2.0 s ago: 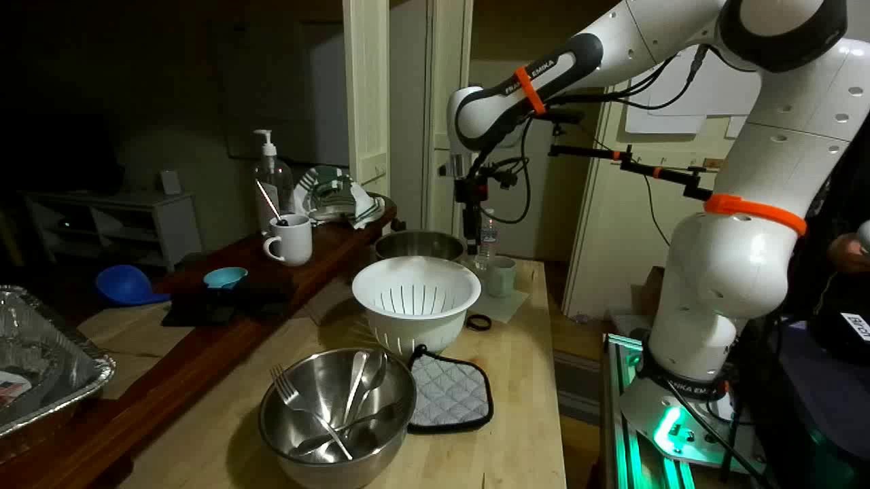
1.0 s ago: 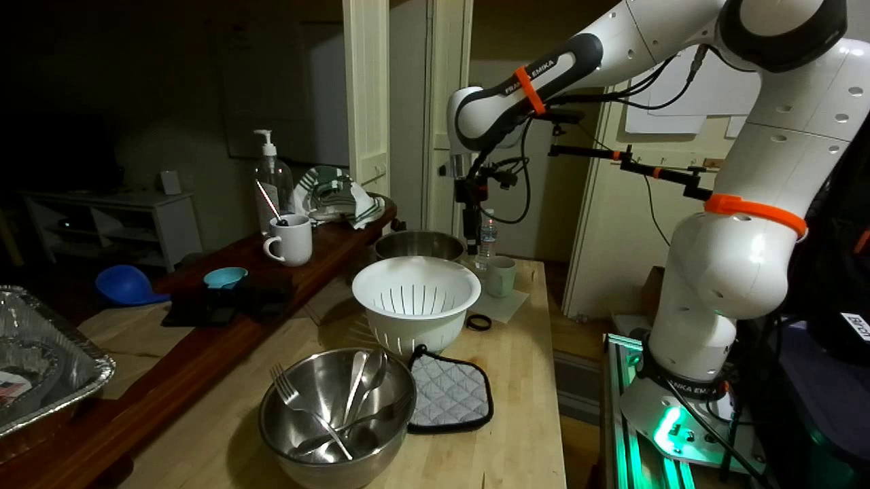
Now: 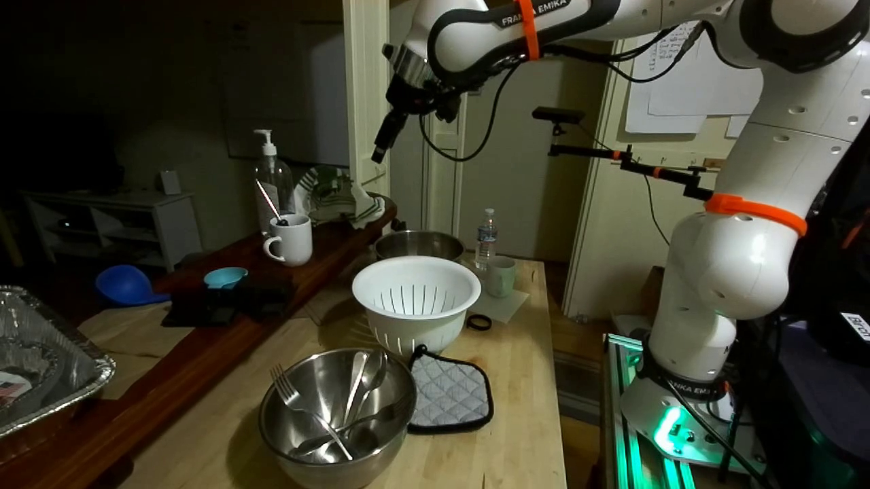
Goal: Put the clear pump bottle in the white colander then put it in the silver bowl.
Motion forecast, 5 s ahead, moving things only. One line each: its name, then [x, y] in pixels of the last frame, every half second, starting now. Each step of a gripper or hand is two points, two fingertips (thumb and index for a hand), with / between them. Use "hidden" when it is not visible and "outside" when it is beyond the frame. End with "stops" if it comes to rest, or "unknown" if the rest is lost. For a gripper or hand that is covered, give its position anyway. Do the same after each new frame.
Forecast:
clear pump bottle: [275, 192] [275, 192] [275, 192] [275, 192] [275, 192] [275, 192] [275, 192] [275, 192] [275, 192] [272, 188] [267, 155]
gripper: [388, 147]/[377, 162] [380, 133]/[367, 148] [346, 83]/[326, 95] [326, 82]/[303, 89] [311, 85]/[286, 89] [298, 116]/[273, 119] [300, 130]/[275, 134] [293, 141]/[269, 146] [281, 143]/[262, 148] [275, 148]/[266, 151] [255, 107]/[246, 109]

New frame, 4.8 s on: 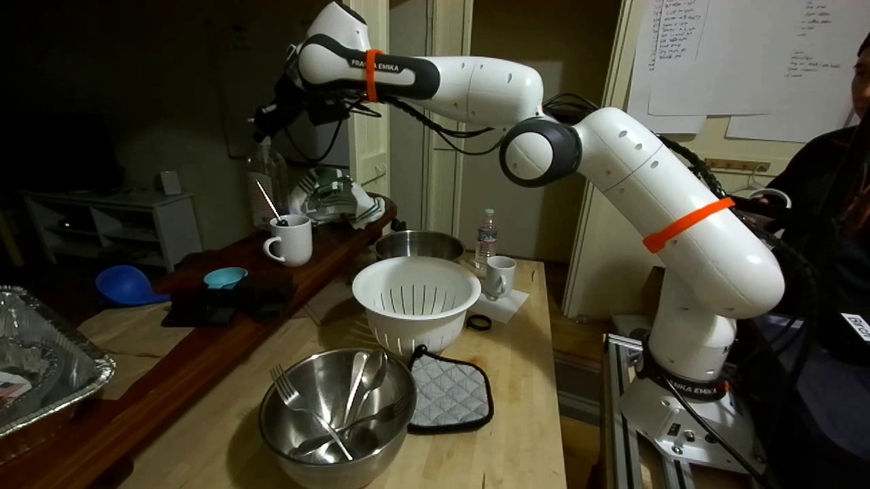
clear pump bottle: [268, 182] [266, 113] [260, 74] [254, 75] [274, 104] [315, 147] [355, 191] [407, 225] [447, 250] [400, 248] [413, 261]
white colander: [416, 303] [416, 303] [416, 303] [416, 303] [416, 303] [416, 303] [416, 303] [426, 302] [434, 302] [417, 302] [411, 302]
operator's hand: [763, 201]/[746, 213] [796, 151]/[775, 166] outside outside outside outside outside outside outside outside outside
gripper: [268, 138]/[259, 140] [257, 52]/[247, 54] [264, 2]/[252, 1] [259, 1]/outside [276, 25]/[258, 22] [316, 42]/[298, 38] [372, 119]/[354, 115] [476, 203]/[459, 201] [470, 208]/[455, 207] [414, 203]/[401, 203] [415, 245]/[402, 247]

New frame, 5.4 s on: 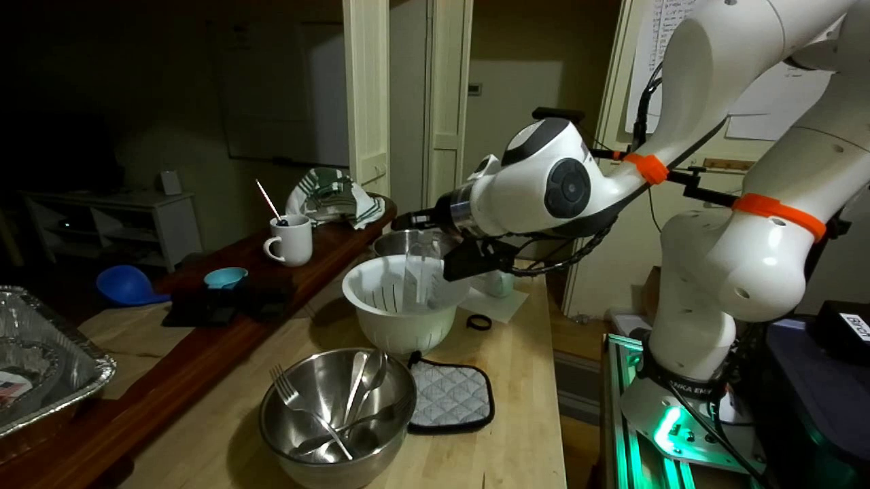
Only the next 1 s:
clear pump bottle: [423, 272] [437, 228] [439, 211]
gripper: [428, 221]/[400, 224] [439, 148]/[402, 150] [431, 149]/[415, 148]

